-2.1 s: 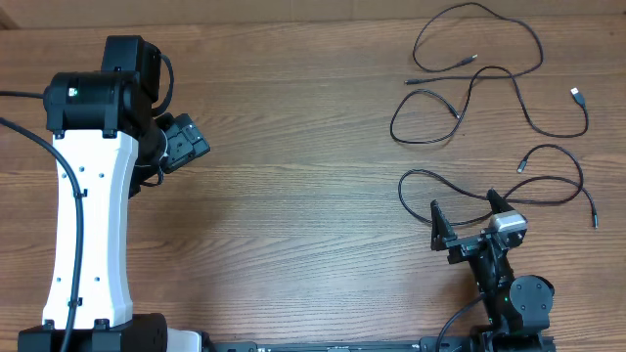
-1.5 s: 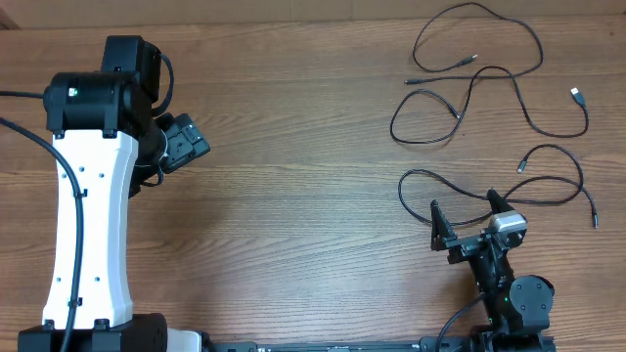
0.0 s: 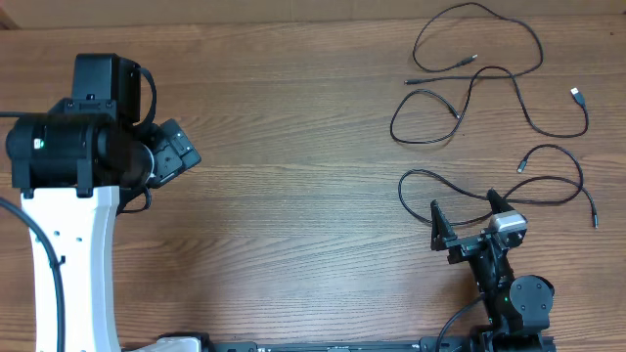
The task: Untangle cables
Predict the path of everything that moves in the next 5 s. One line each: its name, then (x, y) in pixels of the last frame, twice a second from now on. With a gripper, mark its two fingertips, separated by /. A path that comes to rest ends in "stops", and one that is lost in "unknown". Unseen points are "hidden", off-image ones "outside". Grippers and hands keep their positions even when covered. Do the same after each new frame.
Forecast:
robot's left gripper: (130, 193)/(184, 157) (119, 204)/(176, 165) (119, 208)/(178, 174) (154, 209)/(208, 187) (155, 224)/(211, 205) (162, 243)/(217, 227) (172, 240)/(228, 239) (182, 214)/(237, 225) (206, 204)/(255, 228) (209, 209)/(257, 233) (195, 200)/(248, 220)

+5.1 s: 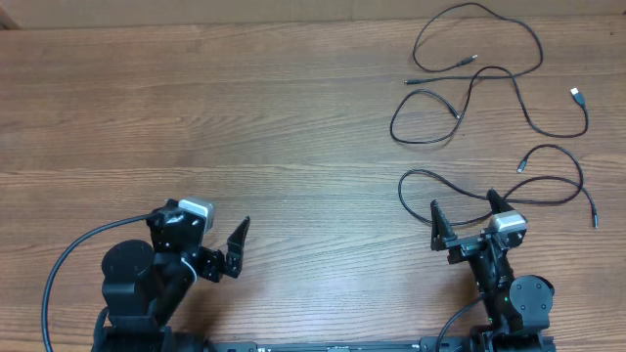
robot's left gripper: (194, 200)/(246, 219) (181, 210)/(235, 219) (171, 212)/(227, 218) (171, 208)/(228, 217) (172, 197)/(229, 207) (162, 197)/(218, 198) (158, 208)/(212, 204) stops

